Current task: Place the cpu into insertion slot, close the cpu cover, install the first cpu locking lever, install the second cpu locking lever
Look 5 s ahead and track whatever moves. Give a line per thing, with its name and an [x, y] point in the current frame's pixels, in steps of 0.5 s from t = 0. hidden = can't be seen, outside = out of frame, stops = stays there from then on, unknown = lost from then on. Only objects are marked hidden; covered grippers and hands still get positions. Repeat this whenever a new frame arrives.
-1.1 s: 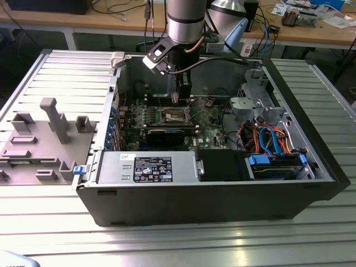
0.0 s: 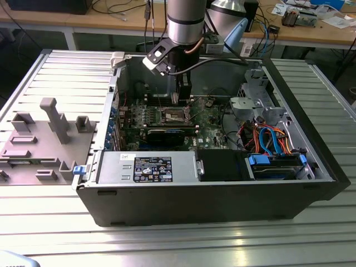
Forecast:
cpu chip: [179, 103] [179, 103] [179, 104] [179, 104] [179, 105] [178, 105] [178, 106] [177, 108] stops

